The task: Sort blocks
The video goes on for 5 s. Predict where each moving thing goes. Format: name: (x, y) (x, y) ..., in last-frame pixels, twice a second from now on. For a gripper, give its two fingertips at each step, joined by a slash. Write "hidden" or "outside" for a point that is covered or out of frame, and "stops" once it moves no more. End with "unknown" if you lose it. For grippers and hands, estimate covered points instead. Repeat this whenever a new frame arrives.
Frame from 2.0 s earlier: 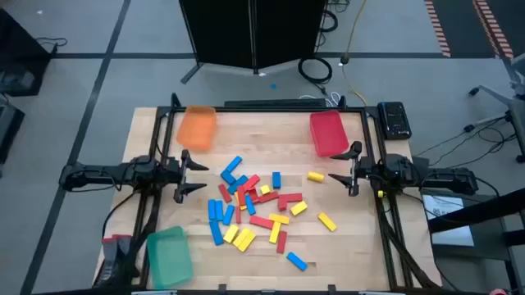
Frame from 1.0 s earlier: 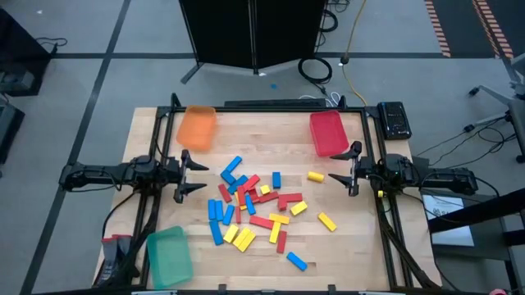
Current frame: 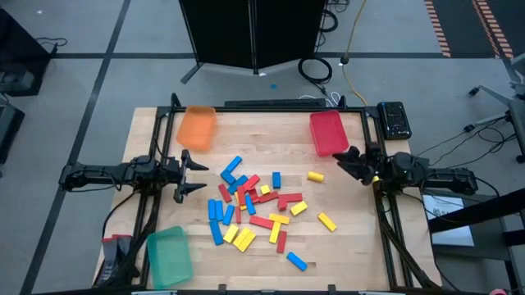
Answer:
robot's left gripper: (209, 171)/(207, 186) (194, 156)/(187, 170) (167, 144)/(154, 158) (134, 116)/(118, 125) (153, 105)/(144, 109) (184, 125)/(190, 129) (192, 137)/(201, 142) (189, 138)/(198, 145) stops
robot's right gripper: (337, 162)/(332, 156) (344, 142)/(340, 140) (343, 142)/(339, 141) (388, 119)/(379, 112) (365, 114)/(370, 103) (336, 152)/(344, 139) (315, 166)/(320, 152) (291, 195)/(291, 180) (285, 209)/(282, 192) (284, 214)/(280, 197) (280, 209)/(277, 197)

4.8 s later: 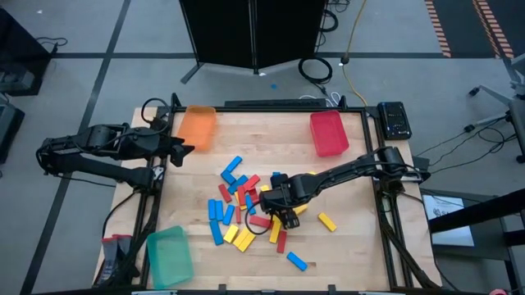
robot's left gripper: (186, 141)/(196, 147) (186, 142)/(196, 148) (186, 142)/(196, 148) (186, 142)/(196, 148) (187, 141)/(196, 149) (186, 139)/(196, 146) (183, 129)/(195, 136) (191, 134)/(203, 142) (193, 138)/(204, 145) stops
robot's right gripper: (280, 212)/(277, 198) (280, 211)/(278, 199) (281, 207)/(279, 198) (281, 207)/(280, 202) (266, 183)/(266, 177) (323, 111)/(327, 105) (335, 117)/(339, 113) (332, 123)/(336, 120) (328, 131)/(333, 128) (325, 136)/(330, 132) (325, 128)/(333, 120)

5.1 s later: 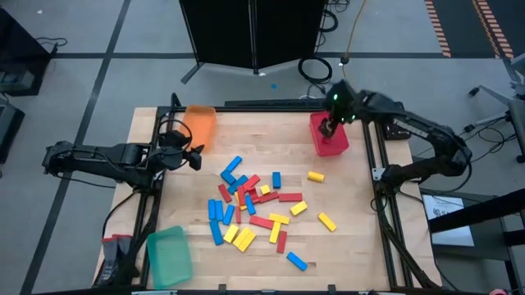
long red block: (290, 197) (290, 197) (290, 197) (290, 197) (292, 191) (301, 160) (312, 129) (330, 109) (329, 131) stops
robot's right gripper: (321, 123)/(329, 114) (285, 158)/(288, 146) (283, 197)/(284, 185) (286, 205)/(286, 192) (286, 199)/(286, 195) (282, 188)/(283, 183) (314, 127)/(317, 123) (330, 107)/(333, 105) (327, 125)/(331, 123) (328, 128)/(332, 126) (326, 131)/(335, 126)

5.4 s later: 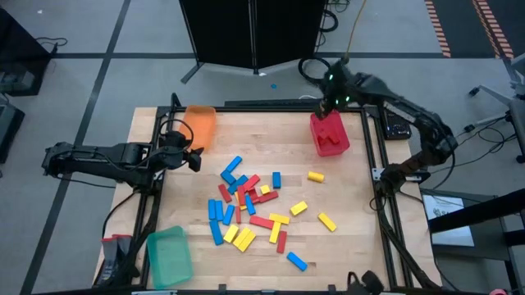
long red block: (268, 197) (268, 197) (268, 197) hidden (268, 197) (268, 197) (268, 196) (268, 194) (270, 183) (291, 145) hidden
robot's right gripper: (317, 108)/(325, 102) (276, 153)/(277, 143) (272, 199)/(270, 188) (273, 206)/(271, 196) (273, 203)/(271, 193) (271, 196)/(270, 186) (272, 197)/(271, 187) (271, 197)/(270, 189) (274, 192)/(274, 189) (287, 145)/(288, 141) (334, 103)/(337, 100)

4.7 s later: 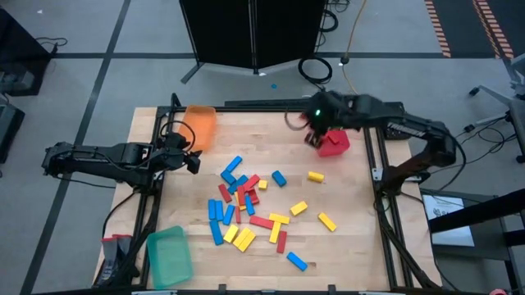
long red block: (310, 119) hidden hidden (335, 126) stops
robot's right gripper: (311, 122)/(313, 119) (333, 104)/(336, 102) (330, 128)/(332, 126) (329, 127)/(335, 124) (315, 121)/(321, 118) (275, 161)/(277, 154) (263, 207)/(264, 198) (254, 216)/(256, 205) (258, 223)/(260, 212) (261, 228)/(263, 217) (265, 224)/(266, 219)

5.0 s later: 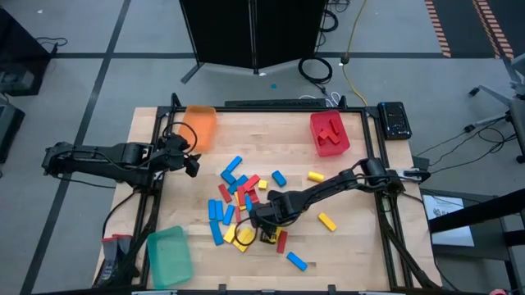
long red block: hidden hidden hidden (319, 123) (326, 129) (331, 134) stops
robot's right gripper: (265, 224)/(266, 219) (259, 211)/(260, 206) (273, 167)/(274, 162) (316, 132)/(319, 128) (327, 132)/(331, 129) (326, 133)/(336, 127) (300, 119)/(308, 112) (277, 188)/(277, 175) (281, 234)/(277, 220) (284, 247)/(278, 235) (281, 251)/(275, 238)

